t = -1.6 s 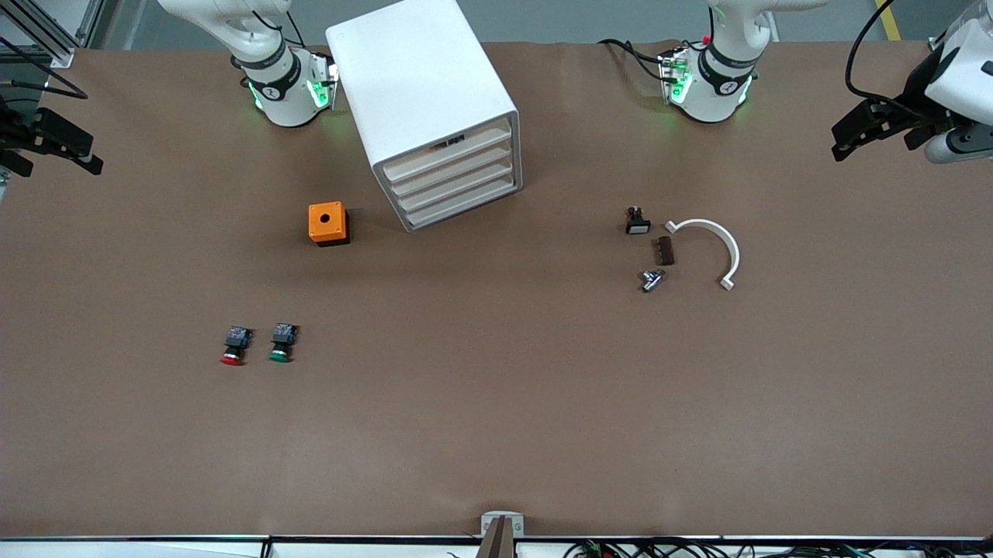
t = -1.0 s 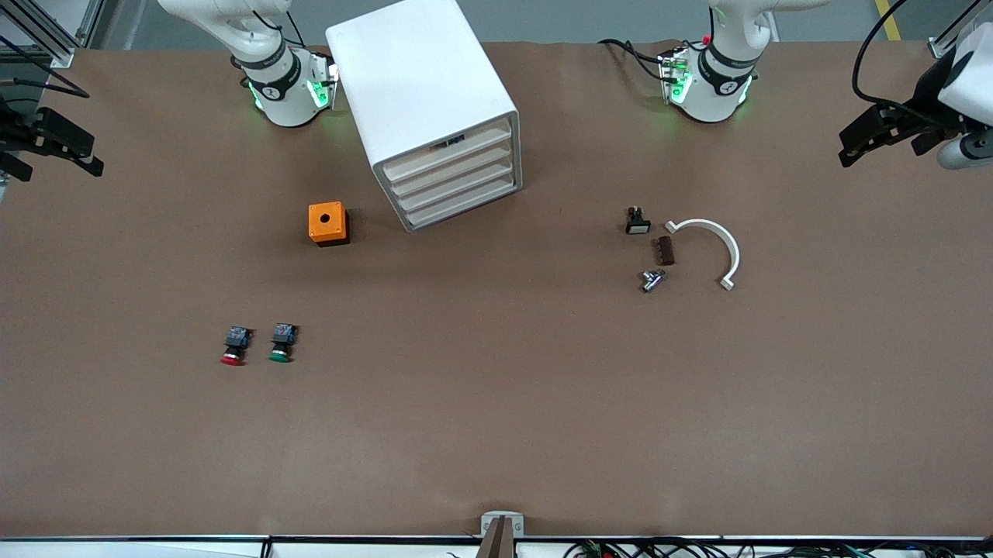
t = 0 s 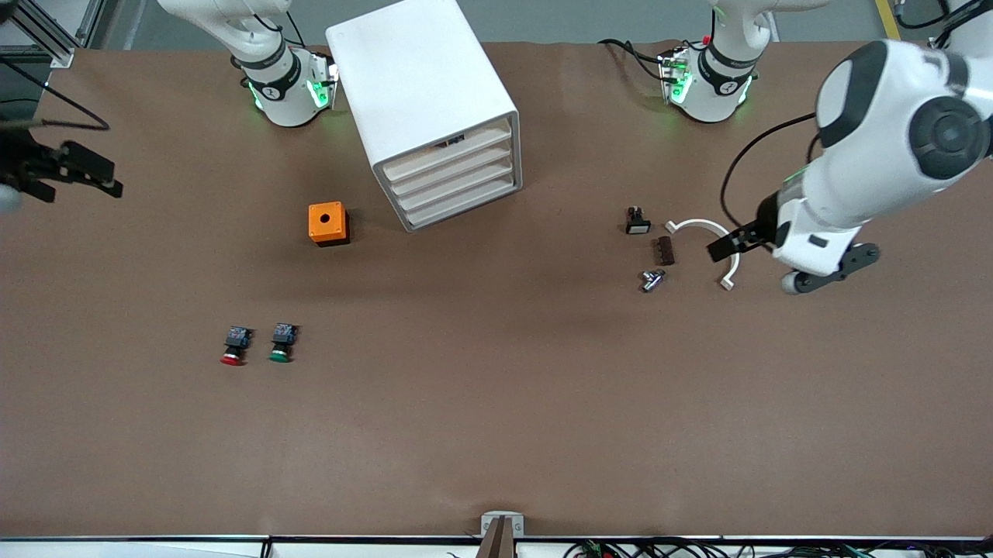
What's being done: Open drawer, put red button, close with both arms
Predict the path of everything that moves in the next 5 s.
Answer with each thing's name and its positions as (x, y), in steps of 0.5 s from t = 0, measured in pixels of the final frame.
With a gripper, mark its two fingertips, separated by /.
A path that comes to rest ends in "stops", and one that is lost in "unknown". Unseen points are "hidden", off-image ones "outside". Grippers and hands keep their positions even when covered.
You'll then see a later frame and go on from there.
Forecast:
red push button: (236, 346) (236, 346) (236, 346) (236, 346) (236, 346) (236, 346) (228, 337) (214, 324) (282, 277) (364, 246) (438, 226)
white cabinet drawer: (436, 141) (436, 141) (436, 141) (436, 141) (436, 141) (436, 141) (440, 150) (447, 164) (462, 194) stops
robot's left gripper: (714, 255)/(760, 235) (615, 275)/(646, 239) (559, 266)/(572, 222) (512, 234)/(514, 190) (480, 206)/(477, 180) (462, 181)/(458, 161) (459, 173)/(458, 168) (475, 212)/(474, 207) (496, 249)/(494, 240) (550, 296)/(543, 259) (626, 333)/(621, 285)
robot's right gripper: (56, 196)/(118, 192) (87, 253)/(144, 251) (137, 298)/(187, 303) (192, 328)/(234, 333) (206, 333)/(246, 342) (214, 339)/(252, 349) (228, 340)/(244, 344) (212, 316)/(228, 322) (279, 261)/(295, 274) (378, 227)/(390, 243) (448, 213)/(458, 229)

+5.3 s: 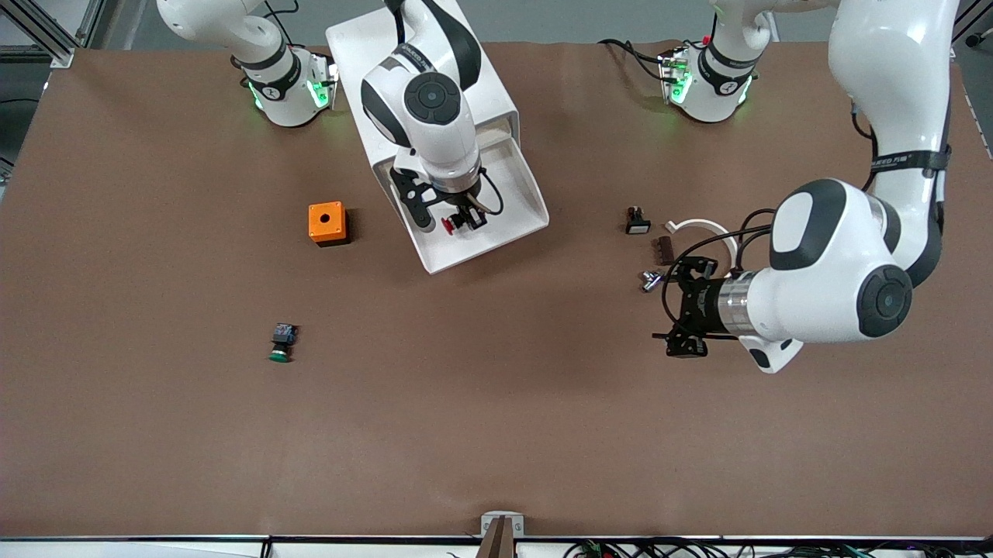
red push button: (462, 219) (465, 223) (467, 226) (467, 226) (467, 226) (465, 222) (454, 202) (448, 189) (442, 176) (439, 167) (439, 167)
white cabinet drawer: (464, 198) (464, 198) (464, 198) (464, 198) (464, 198) (462, 194) (451, 173) (445, 161) (439, 148) (436, 141) (436, 141)
robot's left gripper: (657, 334)/(662, 282) (676, 331)/(708, 292) (632, 314)/(675, 286) (564, 309)/(607, 295) (513, 292)/(554, 277) (486, 269)/(525, 253) (460, 233)/(498, 217) (443, 203)/(480, 185) (458, 222)/(495, 201) (559, 297)/(600, 273) (669, 291)/(718, 268)
robot's right gripper: (463, 209)/(472, 224) (461, 196)/(482, 231) (366, 229)/(402, 259) (210, 239)/(260, 250) (111, 233)/(167, 233) (85, 227)/(143, 226) (71, 227)/(129, 227) (74, 223)/(132, 221) (67, 210)/(127, 208) (61, 208)/(122, 206) (37, 190)/(99, 187)

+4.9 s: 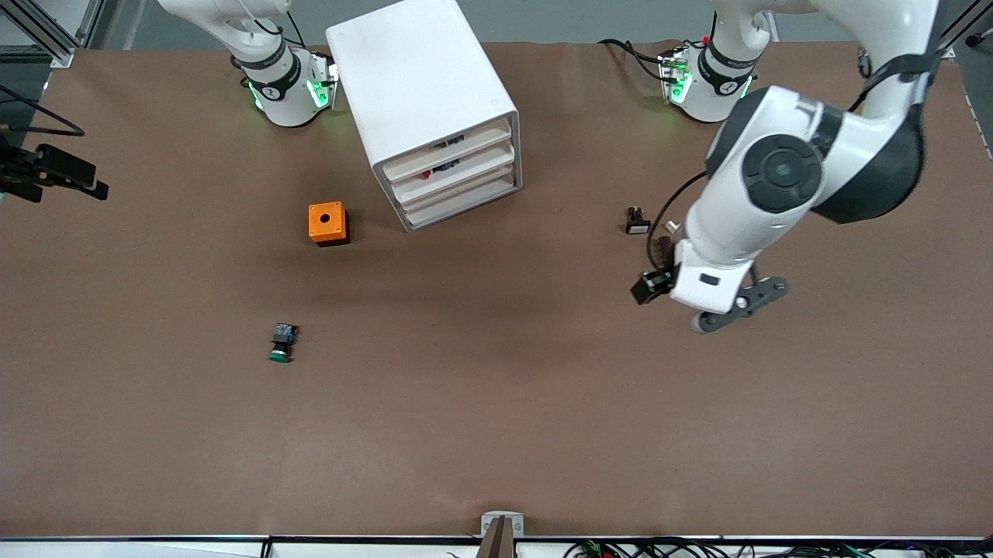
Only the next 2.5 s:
robot's left gripper: (647, 297)/(694, 273) (735, 269)/(791, 248) (811, 253)/(873, 235) (852, 228)/(917, 209) (842, 206)/(909, 192) (822, 187)/(887, 177)
robot's right gripper: (43, 195)/(104, 193) (35, 184)/(97, 181) (35, 179)/(97, 178) (34, 178)/(96, 177) (30, 174)/(92, 173) (27, 172)/(94, 172)

